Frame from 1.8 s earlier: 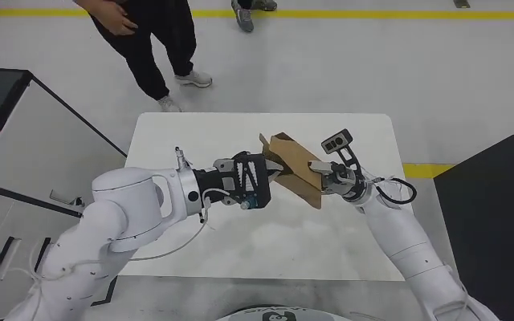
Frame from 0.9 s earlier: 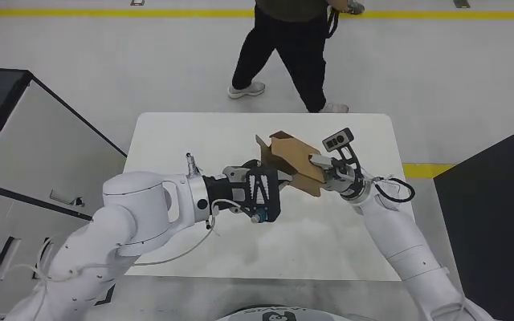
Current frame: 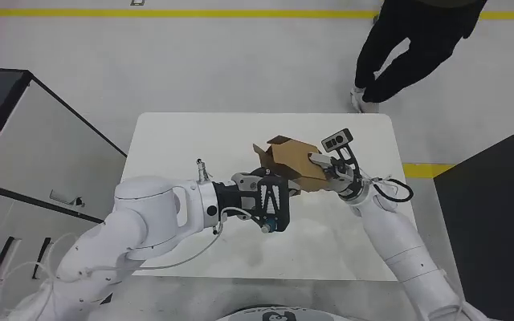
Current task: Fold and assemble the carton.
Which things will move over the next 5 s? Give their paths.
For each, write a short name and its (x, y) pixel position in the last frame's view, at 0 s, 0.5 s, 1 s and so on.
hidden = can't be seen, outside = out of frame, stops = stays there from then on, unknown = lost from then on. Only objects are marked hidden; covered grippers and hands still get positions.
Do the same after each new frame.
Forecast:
brown cardboard carton: (294, 165) (294, 164) (295, 164) (293, 164) (297, 166) (301, 169) (300, 168) (297, 169) (293, 175) (295, 173) (296, 171)
robot's left gripper: (290, 188) (288, 182) (293, 190) (293, 191) (269, 160) (255, 169) (273, 179) (275, 181) (277, 185) (275, 181) (269, 176)
robot's right gripper: (311, 161) (313, 160) (312, 158) (310, 160) (316, 161) (324, 165) (315, 161) (310, 162) stops

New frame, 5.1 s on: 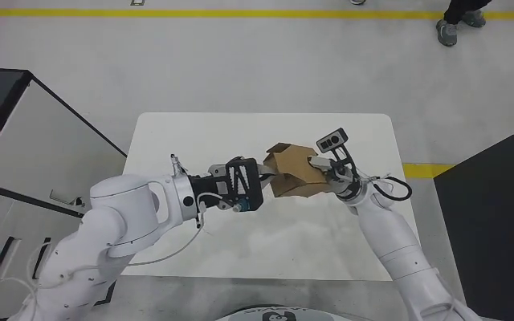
robot's left gripper: (268, 174) (276, 176) (288, 184) (287, 183) (271, 169) (278, 167) (294, 171) (294, 169) (287, 172) (286, 180) (289, 185)

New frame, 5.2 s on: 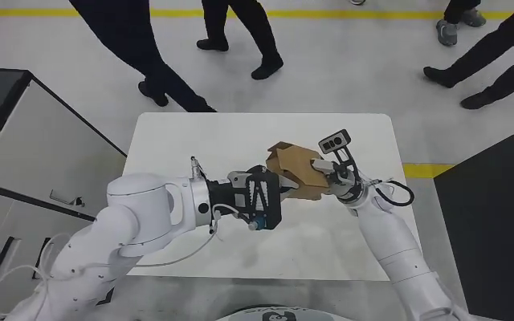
robot's left gripper: (289, 186) (286, 183) (286, 180) (289, 183) (277, 163) (278, 159) (289, 155) (300, 154) (281, 146) (265, 144) (274, 151)

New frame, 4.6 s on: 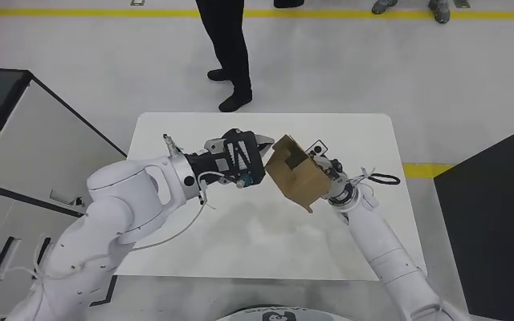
robot's left gripper: (265, 143) (278, 155) (282, 163) (284, 166) (280, 159) (279, 159) (280, 161) (277, 156) (281, 162) (282, 157) (288, 160)

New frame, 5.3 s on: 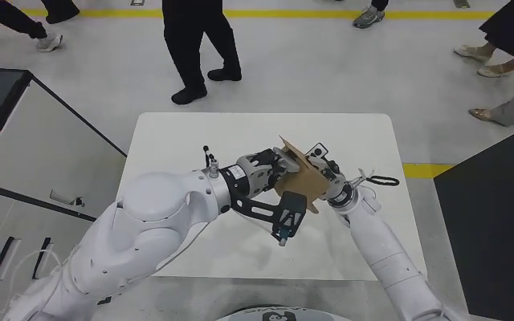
robot's left gripper: (289, 163) (293, 172) (289, 171) (289, 175) (288, 175) (287, 177) (288, 176) (290, 180) (286, 174) (288, 176) (289, 178)

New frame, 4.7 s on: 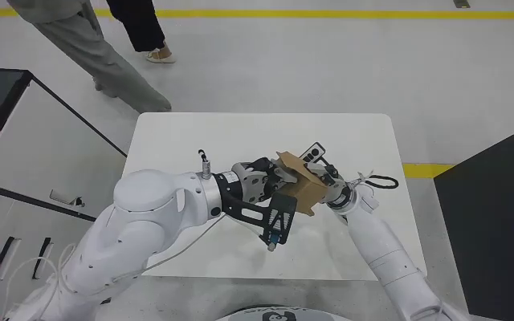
robot's left gripper: (287, 175) (287, 175) (286, 175) (285, 176) (284, 176) (281, 170) (273, 158) (279, 146) (291, 162) (295, 172) (292, 169)
robot's right gripper: (307, 173) (307, 171) (304, 172) (304, 172) (304, 171) (307, 167) (311, 165) (309, 166) (315, 166) (319, 170) (317, 172)

